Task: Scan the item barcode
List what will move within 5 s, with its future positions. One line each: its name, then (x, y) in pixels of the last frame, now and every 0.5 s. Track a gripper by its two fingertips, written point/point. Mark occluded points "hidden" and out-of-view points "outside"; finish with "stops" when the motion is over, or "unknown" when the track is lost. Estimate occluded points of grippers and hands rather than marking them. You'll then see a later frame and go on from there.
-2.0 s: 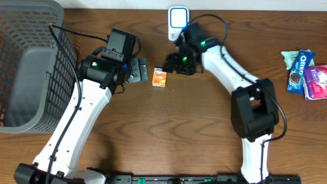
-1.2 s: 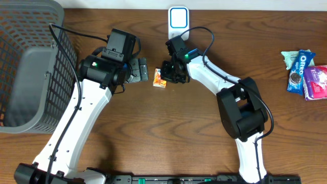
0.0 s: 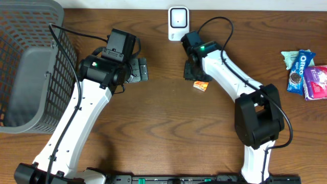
small orange tissue pack: (202, 82) (203, 83) (190, 79) (176, 76) (180, 80) (179, 80) (175, 80) (174, 80) (173, 79) (172, 79) (174, 77)
robot's right gripper: (192, 77)/(202, 78) (199, 81)/(203, 82) (189, 79)/(189, 79) (176, 76)/(176, 76) (195, 85)/(199, 86) (191, 79)/(197, 82) (182, 79)/(187, 81) (176, 76)/(181, 79) (174, 80)/(178, 82) (176, 79)/(183, 81) (175, 80)/(175, 80)

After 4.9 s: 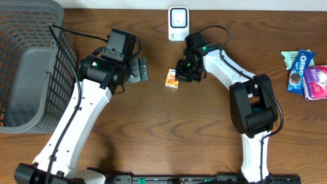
small orange tissue pack: (172, 79) (183, 68) (182, 86) (183, 87) (184, 87) (184, 88) (185, 84) (186, 73) (179, 76) (190, 33) hidden
robot's right gripper: (177, 80)/(177, 80) (190, 69)/(190, 69) (194, 78)/(194, 78) (193, 77)/(195, 76) (182, 80)/(190, 80) (182, 87)/(189, 86) (182, 87)/(182, 87) (187, 72)/(187, 72) (179, 74)/(179, 74) (189, 26)/(190, 26) (186, 12)/(186, 12)

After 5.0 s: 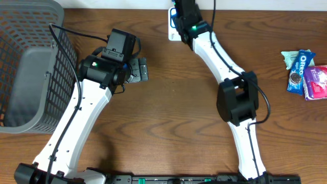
small orange tissue pack: hidden hidden hidden (292, 62) (278, 67) (269, 71) (275, 72) (278, 72) (280, 72) stops
robot's right gripper: (186, 12)/(186, 12) (213, 4)/(213, 4) (297, 42)/(297, 42) (298, 61)/(299, 61) (288, 64)/(302, 68) (266, 62)/(266, 62) (267, 72)/(267, 72) (278, 71)/(278, 71) (278, 54)/(281, 56) (239, 74)/(268, 76) (243, 115)/(274, 115)

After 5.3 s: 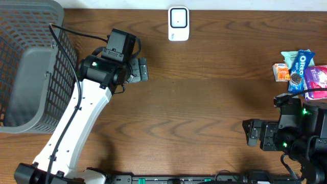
robot's right gripper: (245, 124)/(276, 124) (245, 121)/(277, 122) (240, 116)/(270, 112) (232, 106)/(261, 100) (234, 103)/(264, 99) (237, 105)/(265, 104) stops

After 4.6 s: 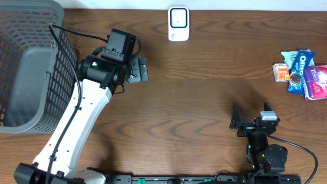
robot's left gripper: (113, 73)/(141, 69) (111, 78)/(139, 75) (95, 108)/(121, 102) (88, 114)/(111, 107) (78, 109)/(101, 102) (80, 106)/(106, 103) (83, 105)/(109, 104) stops

